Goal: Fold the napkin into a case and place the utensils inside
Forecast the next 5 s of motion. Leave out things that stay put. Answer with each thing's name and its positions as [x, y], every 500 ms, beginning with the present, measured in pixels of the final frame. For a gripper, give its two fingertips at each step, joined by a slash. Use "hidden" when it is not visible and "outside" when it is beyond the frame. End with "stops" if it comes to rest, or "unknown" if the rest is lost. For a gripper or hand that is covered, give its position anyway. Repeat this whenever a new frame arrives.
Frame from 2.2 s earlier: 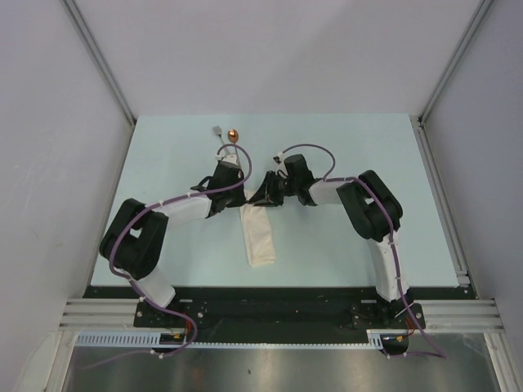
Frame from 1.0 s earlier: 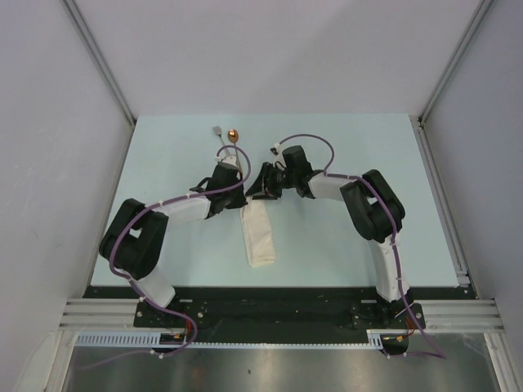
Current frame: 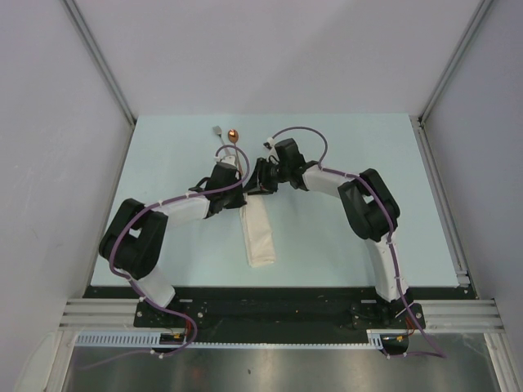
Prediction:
robot's right gripper: [243, 192]/[248, 194] [245, 194]/[245, 194] [257, 203]/[257, 203] [256, 202]/[256, 202] [255, 201]/[255, 201] [255, 202]/[255, 202] [253, 202]/[253, 202] [250, 203]/[250, 203] [243, 200]/[243, 200] [246, 199]/[246, 199] [249, 201]/[249, 201]

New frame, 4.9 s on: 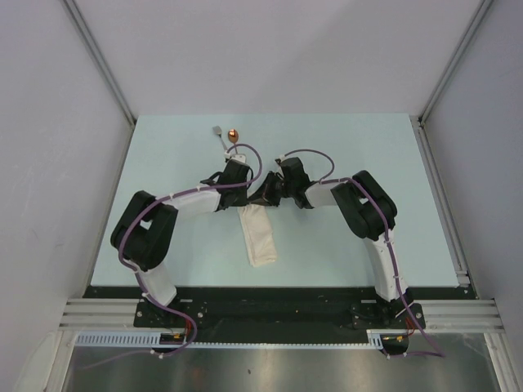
robot's left gripper: [239, 200]/[243, 200] [241, 198]/[241, 198] [241, 197]/[241, 197] [241, 198]/[241, 198] [241, 197]/[241, 197] [241, 199]/[241, 199] [237, 200]/[237, 200] [235, 198]/[235, 198] [235, 199]/[235, 199] [227, 205]/[231, 204] [222, 199]/[222, 198]
robot's right gripper: [249, 201]/[249, 201] [247, 201]/[247, 201] [240, 199]/[242, 201] [245, 199]/[248, 202] [245, 201]/[245, 201] [239, 205]/[239, 205] [240, 206]/[240, 206] [243, 201]/[243, 201] [234, 201]/[234, 201] [230, 205]/[230, 205] [229, 205]/[229, 205]

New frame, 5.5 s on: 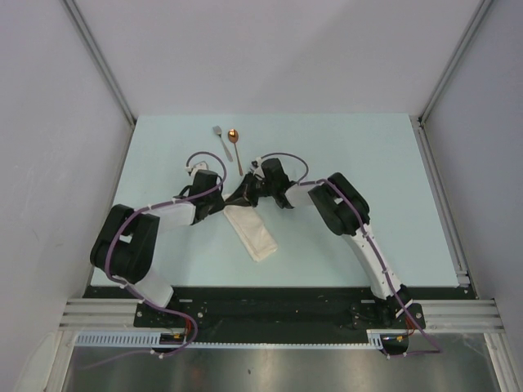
white folded napkin: [249, 227] [249, 227] [249, 227] [249, 227] [249, 227] [244, 225] [244, 225] [244, 224] [243, 221] stops
robot's right gripper: [226, 203]/[226, 204] [227, 204]/[228, 204] [228, 205]/[228, 206] [228, 206]/[228, 206] [224, 206]/[224, 206] [221, 202]/[221, 202] [222, 202]/[222, 202] [222, 202]/[222, 202] [222, 201]/[222, 201] [218, 201]/[218, 201] [239, 190]/[239, 190]

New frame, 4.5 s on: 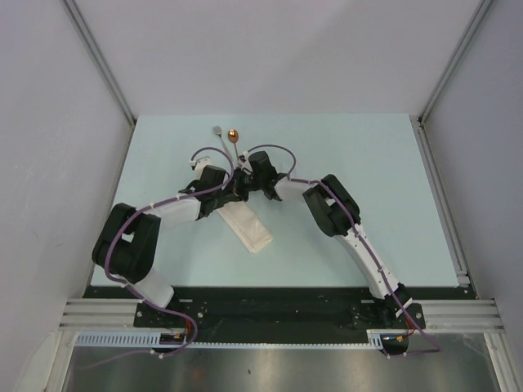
white folded napkin: [243, 219] [243, 219] [243, 219] [243, 219] [243, 219] [243, 219] [243, 219] [245, 219] [256, 221] [268, 223] [277, 221]
robot's left gripper: [218, 200]/[218, 200] [218, 201]/[218, 201] [220, 199]/[220, 199] [217, 194]/[225, 191] [175, 180]/[189, 169] [181, 193]/[195, 182] [180, 194]/[195, 184] [180, 194]/[195, 184] [183, 195]/[198, 185] [206, 193]/[219, 186] [259, 199]/[264, 195]
robot's right gripper: [217, 201]/[217, 201] [238, 191]/[238, 191] [229, 220]/[230, 220] [238, 213]/[244, 214] [239, 219]/[251, 215] [237, 230]/[249, 222] [234, 235]/[247, 225] [241, 230]/[241, 230] [251, 224]/[251, 224] [279, 224]/[280, 225] [293, 218]/[305, 219]

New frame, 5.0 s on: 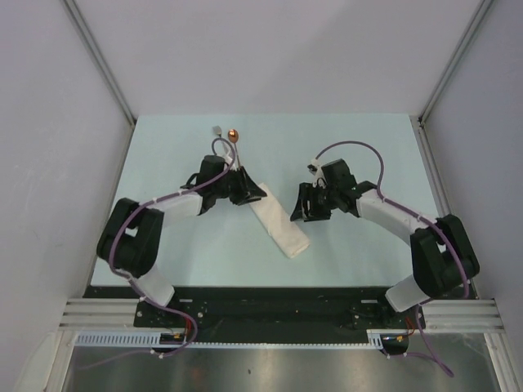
white folded napkin: [278, 220] [276, 221] [276, 220] [275, 220] [278, 199] [280, 174] stops
robot's left gripper: [261, 197]/[265, 194] [263, 194]/[268, 191] [255, 182]/[264, 178] [249, 166]/[258, 163] [258, 165]/[266, 162] [262, 163]/[271, 160] [257, 153]/[265, 151] [260, 160]/[271, 157] [258, 169]/[270, 168] [250, 131]/[263, 130] [249, 141]/[261, 139]
robot's right gripper: [292, 219]/[304, 220] [300, 253]/[302, 253] [294, 251]/[303, 251] [273, 260]/[281, 260] [296, 206]/[301, 209] [307, 172]/[317, 176] [302, 174]/[311, 178] [301, 172]/[310, 179] [293, 177]/[299, 187] [293, 178]/[294, 181] [293, 179]/[293, 179]

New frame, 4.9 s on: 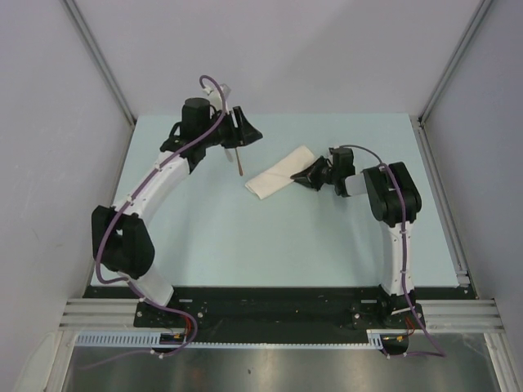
white folded napkin: [280, 172] [272, 185] [219, 235] [215, 236] [211, 237] stops
robot's left gripper: [249, 137]/[261, 135] [245, 144]/[257, 143] [230, 160]/[243, 159] [225, 167]/[240, 164] [222, 154]/[239, 147] [216, 136]/[233, 125] [214, 145]/[224, 132] [219, 144]/[225, 132] [218, 145]/[222, 138] [218, 144]/[223, 139] [220, 150]/[229, 146]
robot's right gripper: [293, 178]/[293, 178] [285, 190]/[285, 190] [231, 230]/[231, 230] [218, 231]/[219, 231] [258, 199]/[267, 203] [282, 196]/[295, 201] [287, 197]/[299, 202] [273, 185]/[284, 191] [254, 163]/[264, 169] [262, 169]/[271, 175] [274, 164]/[282, 171]

